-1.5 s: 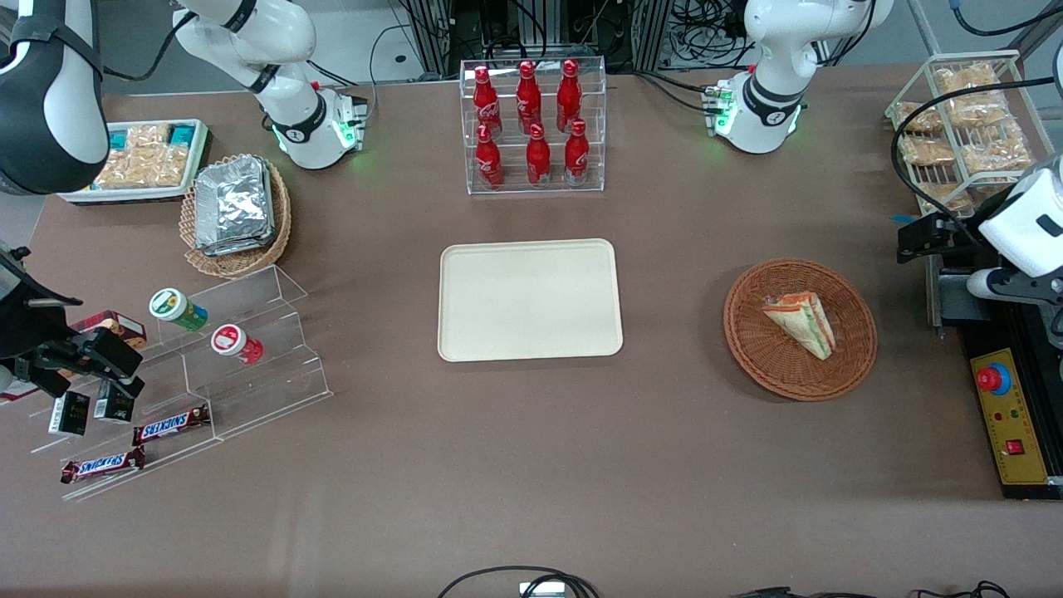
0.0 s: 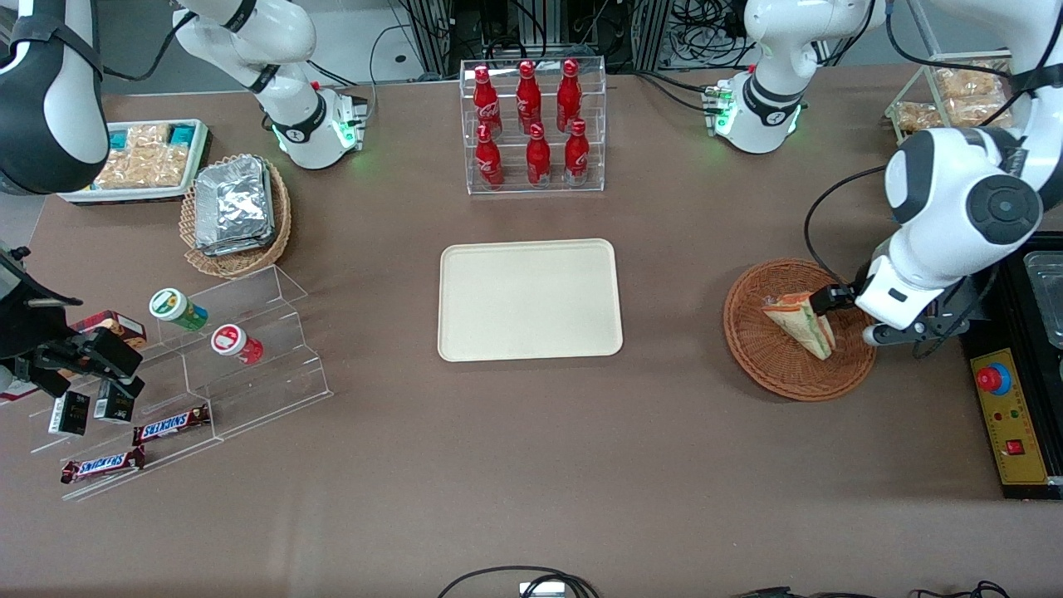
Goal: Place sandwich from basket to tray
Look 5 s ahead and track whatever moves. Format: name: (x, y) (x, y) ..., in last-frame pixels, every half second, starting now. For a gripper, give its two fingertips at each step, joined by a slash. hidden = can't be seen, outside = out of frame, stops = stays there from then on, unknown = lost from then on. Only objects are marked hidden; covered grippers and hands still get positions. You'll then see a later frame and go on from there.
wrapped triangular sandwich: (804, 322) (804, 322) (804, 322) (804, 322) (804, 322) (809, 327) (828, 327) (788, 327) (724, 327) (658, 304) (623, 296)
gripper: (821, 311)/(873, 303) (805, 311)/(850, 294) (797, 321)/(836, 299) (791, 325)/(826, 302) (790, 323)/(815, 304) (801, 323)/(812, 314) (820, 318)/(829, 313) (782, 315)/(793, 312) (713, 299)/(725, 299) (654, 277)/(665, 279) (605, 263)/(615, 266)

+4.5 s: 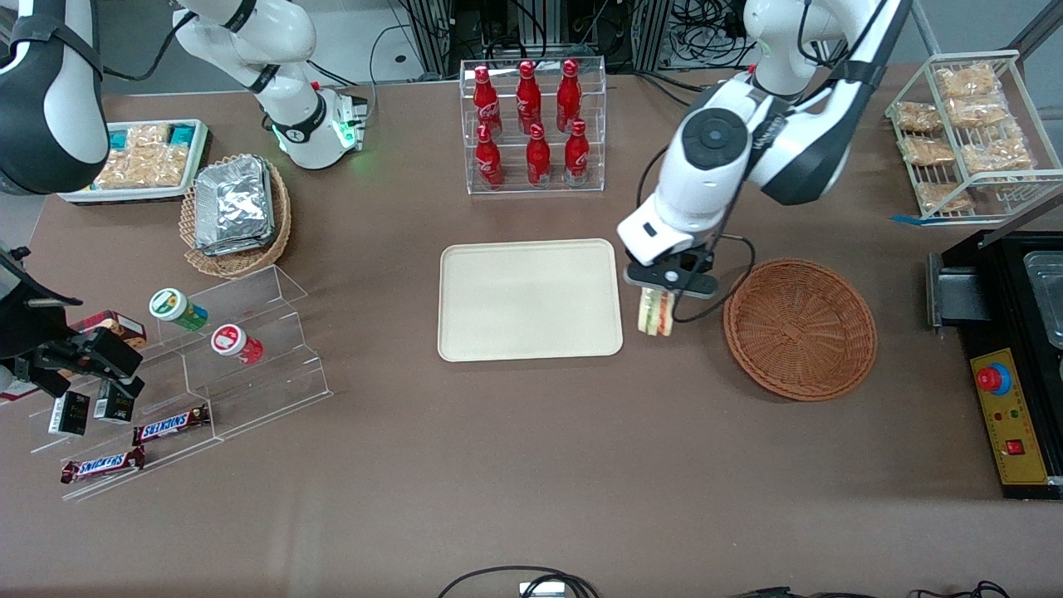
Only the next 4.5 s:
wrapped triangular sandwich: (658, 304) (622, 296) (587, 288) (578, 283) (574, 280) hidden hidden hidden (573, 279) (573, 279)
gripper: (654, 277)/(664, 279) (605, 263)/(615, 266) (581, 264)/(591, 265) (571, 270)/(579, 271) (560, 268)/(586, 270) (556, 277)/(587, 279) (565, 298)/(599, 296) (628, 346)/(662, 336) (732, 349)/(770, 337) (809, 322)/(853, 314)

